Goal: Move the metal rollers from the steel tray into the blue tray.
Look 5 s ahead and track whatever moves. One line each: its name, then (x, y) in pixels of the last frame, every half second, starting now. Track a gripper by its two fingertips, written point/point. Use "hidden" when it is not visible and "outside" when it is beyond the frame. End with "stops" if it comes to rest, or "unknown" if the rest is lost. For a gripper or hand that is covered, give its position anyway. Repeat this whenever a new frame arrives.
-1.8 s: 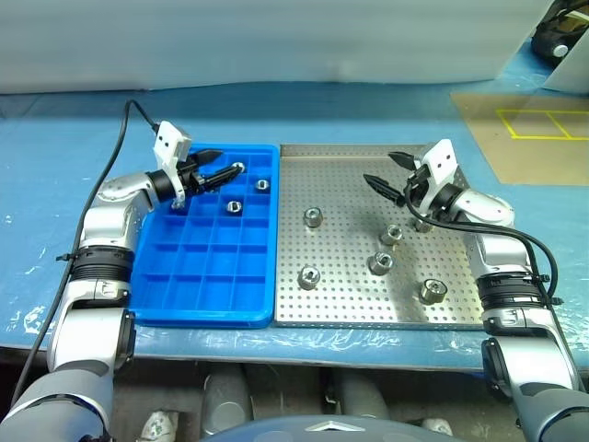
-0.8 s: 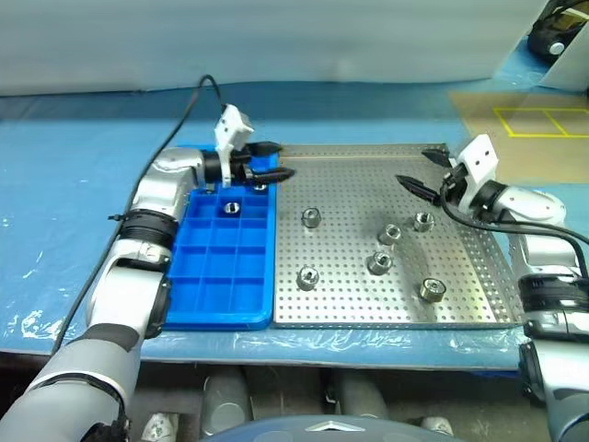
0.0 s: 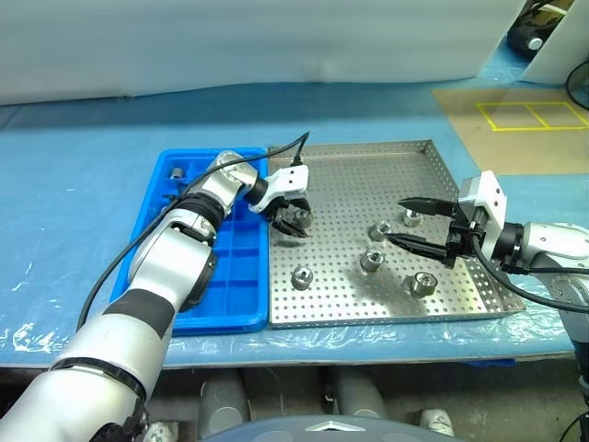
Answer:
metal roller: (303, 218) (295, 221) (291, 222) (287, 223) (285, 222) (286, 205) (231, 180) (167, 224) (167, 240) (178, 247) (179, 250)
metal roller: (302, 277) (297, 278) (293, 277) (290, 279) (290, 281) (292, 282) (303, 283) (320, 282) (324, 282) (321, 281) (318, 280)
metal roller: (372, 261) (365, 258) (361, 256) (357, 256) (358, 257) (360, 259) (374, 265) (392, 274) (396, 276) (394, 273) (393, 271)
metal roller: (423, 285) (417, 281) (412, 277) (408, 276) (408, 277) (412, 279) (426, 290) hidden hidden hidden (443, 303)
metal roller: (380, 231) (373, 229) (367, 227) (363, 227) (363, 228) (366, 229) (381, 236) hidden hidden hidden (403, 243)
blue compartment tray: (200, 240) (191, 244) (188, 246) (184, 249) (184, 251) (186, 251) (196, 243) (218, 232) (226, 229) (222, 230) (218, 231)
left gripper: (310, 211)/(307, 236) (306, 219)/(310, 241) (297, 219)/(302, 238) (291, 217)/(288, 235) (288, 218)/(287, 236) (291, 196)/(289, 216) (236, 169)/(237, 190) (172, 214)/(175, 234) (170, 229)/(176, 249) (171, 222)/(180, 250) (209, 189)/(214, 220)
right gripper: (399, 203)/(385, 236) (401, 211)/(385, 242) (406, 208)/(387, 239) (408, 205)/(387, 236) (408, 205)/(387, 236) (395, 193)/(375, 225) (332, 179)/(322, 215) (266, 190)/(270, 227) (255, 197)/(262, 235) (262, 196)/(268, 235) (292, 190)/(292, 227)

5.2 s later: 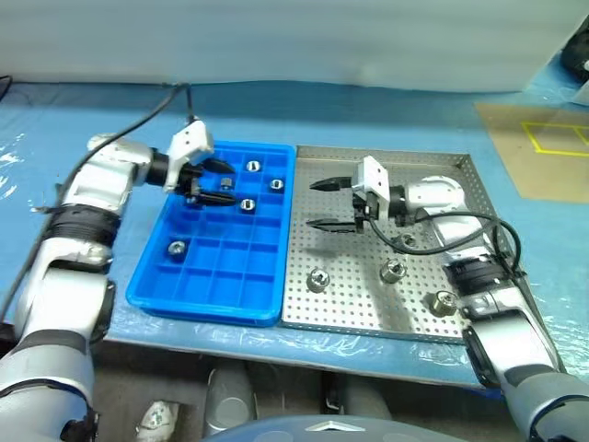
metal roller: (178, 250) hidden hidden hidden hidden hidden hidden hidden hidden hidden (162, 255)
metal roller: (318, 280) (303, 278) (304, 276) (299, 277) (293, 277) (291, 276) (293, 274) (293, 274) (279, 264) (244, 240) (209, 216)
metal roller: (393, 271) (374, 263) (373, 262) (366, 260) (359, 258) (355, 257) (357, 258) (359, 256) (363, 258) (373, 263) (383, 268)
metal roller: (443, 303) (425, 289) (423, 288) (417, 284) (409, 280) (405, 277) (408, 278) (409, 277) (413, 280) (422, 289) (432, 297)
metal roller: (403, 243) (384, 234) (383, 233) (376, 230) (367, 228) (364, 227) (365, 227) (365, 227) (370, 229) (381, 234) (393, 239)
blue compartment tray: (217, 232) (202, 239) (202, 238) (195, 241) (187, 246) (179, 247) (176, 249) (176, 249) (180, 247) (190, 242) (199, 238)
left gripper: (235, 169)/(237, 200) (294, 203)/(284, 234) (315, 239)/(294, 270) (313, 257)/(291, 288) (311, 274)/(286, 303) (304, 271)/(286, 293) (303, 267)/(290, 288) (303, 267)/(290, 288) (288, 257)/(278, 278) (250, 232)/(247, 252) (213, 206)/(217, 227)
right gripper: (309, 186)/(306, 223) (359, 200)/(346, 234) (361, 203)/(345, 236) (365, 210)/(349, 242) (369, 215)/(351, 248) (370, 214)/(352, 245) (367, 214)/(351, 247) (356, 240)/(350, 282) (344, 243)/(341, 286) (320, 232)/(320, 274) (296, 221)/(300, 262)

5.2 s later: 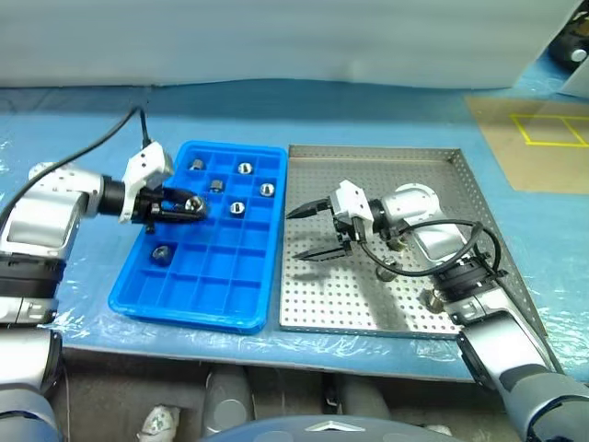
metal roller: (162, 255) (167, 250) (167, 249) (166, 249) (164, 250) (140, 270) (138, 271) (133, 277) (128, 283) (125, 288) (123, 291)
metal roller: (195, 206) (193, 215) (200, 219) (207, 224) (206, 225) (182, 237) (180, 238) (174, 242) (170, 246) (167, 250) (164, 252)
metal roller: (387, 270) (389, 270) (388, 269) (388, 268) (379, 265) (368, 260) (365, 257) (368, 252) (371, 248) (368, 248) (365, 247)
metal roller: (436, 300) (436, 301) (437, 300) (438, 299) (431, 293) (419, 284) (416, 279) (411, 276) (406, 274) (403, 272) (400, 271)
metal roller: (398, 241) (400, 242) (399, 240) (399, 240) hidden (377, 231) (372, 229) hidden hidden hidden hidden
blue compartment tray: (203, 236) (208, 233) (208, 233) (207, 234) (198, 237) (185, 242) (180, 246) (175, 249) (171, 253) (168, 257) (165, 259)
left gripper: (198, 196)/(204, 216) (194, 205)/(202, 224) (196, 202)/(205, 223) (223, 182)/(231, 210) (292, 179)/(292, 209) (346, 210)/(339, 242) (364, 234)/(355, 267) (374, 243)/(367, 275) (379, 242)/(371, 270) (377, 241)/(367, 264) (373, 241)/(366, 261)
right gripper: (286, 216)/(292, 257) (287, 218)/(294, 258) (290, 219)/(297, 258) (307, 215)/(309, 253) (354, 214)/(346, 251) (392, 224)/(374, 259) (405, 233)/(385, 268) (411, 238)/(389, 273) (412, 236)/(390, 270) (412, 231)/(389, 265) (410, 228)/(387, 262)

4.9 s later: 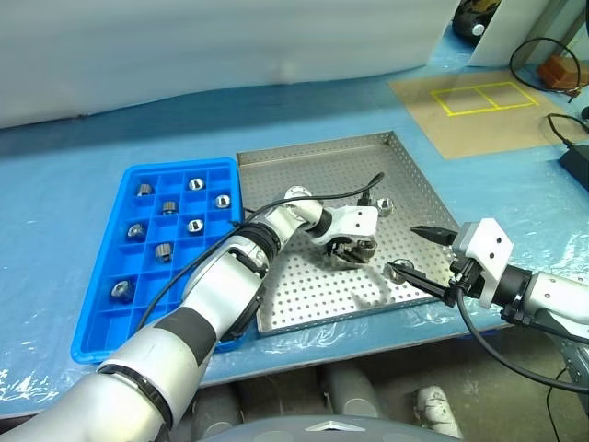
metal roller: (122, 291) (123, 291) hidden hidden (163, 260) (174, 246) (179, 243) (176, 244) (177, 243) hidden hidden
metal roller: (164, 252) (165, 252) hidden hidden (205, 231) (216, 222) (221, 219) (218, 220) (220, 219) hidden hidden
metal roller: (365, 248) (365, 246) (343, 212) (296, 178) (224, 195) (179, 269) (173, 271) (187, 270) (192, 283) hidden hidden
metal roller: (400, 271) (400, 272) (403, 272) (418, 281) (440, 296) hidden hidden hidden hidden hidden hidden
metal roller: hidden hidden hidden (373, 230) (396, 239) hidden hidden hidden hidden hidden hidden
blue compartment tray: (165, 259) (166, 259) (168, 257) (180, 252) (204, 240) (217, 231) (221, 229) (219, 230) (219, 230) (209, 233) (200, 235)
left gripper: (374, 241)/(365, 262) (372, 239)/(366, 257) (349, 206)/(342, 221) (300, 172)/(295, 185) (226, 187)/(226, 202) (180, 262)/(181, 277) (174, 265)/(176, 280) (186, 262)/(190, 278) (185, 254)/(193, 280) (233, 235)/(236, 260) (281, 216)/(280, 241)
right gripper: (410, 228)/(387, 262) (407, 225)/(385, 259) (385, 214)/(368, 249) (344, 200)/(334, 238) (286, 198)/(287, 238) (249, 213)/(260, 252) (249, 216)/(260, 256) (257, 214)/(266, 254) (257, 212)/(266, 252) (313, 202)/(311, 240) (369, 193)/(355, 228)

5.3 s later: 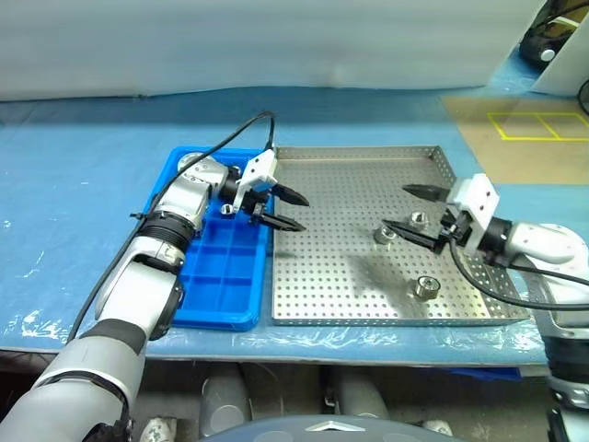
metal roller: hidden hidden hidden hidden hidden (156, 261) (176, 244) (176, 244) hidden hidden hidden
metal roller: hidden hidden hidden hidden hidden (199, 231) (218, 220) (218, 220) hidden hidden hidden
metal roller: hidden hidden hidden (172, 304) (171, 303) (173, 301) (190, 285) (190, 285) hidden hidden hidden
metal roller: (426, 288) (425, 287) (426, 288) (427, 286) (406, 269) (315, 219) (264, 225) (267, 236) (255, 238) (243, 240) (241, 240)
blue compartment tray: (194, 237) (192, 241) (192, 242) (192, 242) (193, 242) (198, 239) (219, 231) (219, 231) (205, 235) (191, 239) (189, 240)
left gripper: (309, 204)/(306, 229) (317, 214)/(311, 240) (321, 222)/(315, 249) (316, 222)/(311, 249) (295, 202)/(293, 227) (225, 165)/(228, 188) (200, 199)/(204, 224) (205, 193)/(212, 218) (263, 202)/(264, 227) (321, 211)/(316, 237) (325, 213)/(321, 238)
right gripper: (402, 187)/(382, 221) (452, 238)/(431, 267) (434, 263)/(417, 292) (424, 269)/(413, 290) (400, 255)/(393, 273) (306, 205)/(303, 227) (252, 214)/(257, 234) (257, 208)/(258, 237) (315, 209)/(307, 235) (374, 211)/(357, 233) (383, 216)/(365, 235)

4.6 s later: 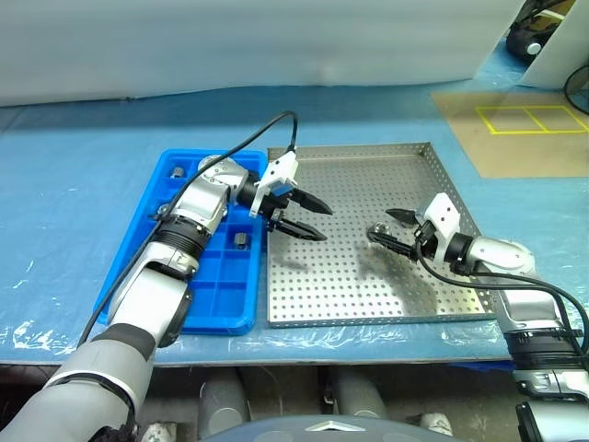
metal roller: hidden hidden hidden (151, 261) (162, 254) (175, 246) (175, 246) (174, 245) (161, 253) hidden hidden
metal roller: hidden hidden hidden (193, 232) (205, 226) (217, 220) (217, 220) (217, 222) (203, 226) hidden hidden
metal roller: hidden hidden hidden (168, 301) (178, 294) (189, 285) (189, 285) (189, 284) (177, 292) hidden hidden
metal roller: (240, 240) (241, 240) (241, 240) (246, 241) (257, 239) (267, 235) (267, 235) (267, 235) (251, 238) (238, 240) (241, 241)
metal roller: (378, 232) (383, 230) (380, 229) (320, 212) (280, 238) (255, 275) (254, 294) (253, 289) (240, 293) (231, 296) (233, 297)
blue compartment tray: (189, 240) (189, 240) (190, 240) (193, 240) (205, 236) (217, 231) (217, 231) (217, 231) (198, 237) (186, 241) (189, 242)
left gripper: (332, 213)/(327, 239) (324, 213)/(320, 238) (317, 199)/(314, 224) (261, 170)/(261, 194) (225, 185)/(231, 209) (213, 204)/(223, 227) (215, 207)/(225, 230) (242, 185)/(248, 209) (299, 191)/(298, 214) (339, 177)/(337, 199) (343, 181)/(340, 200)
right gripper: (386, 211)/(367, 233) (382, 217)/(365, 236) (378, 221)/(364, 235) (313, 203)/(306, 223) (269, 230)/(269, 253) (239, 269)/(246, 296) (230, 272)/(245, 309) (276, 219)/(277, 255) (369, 205)/(354, 231) (397, 203)/(375, 226) (403, 193)/(378, 212)

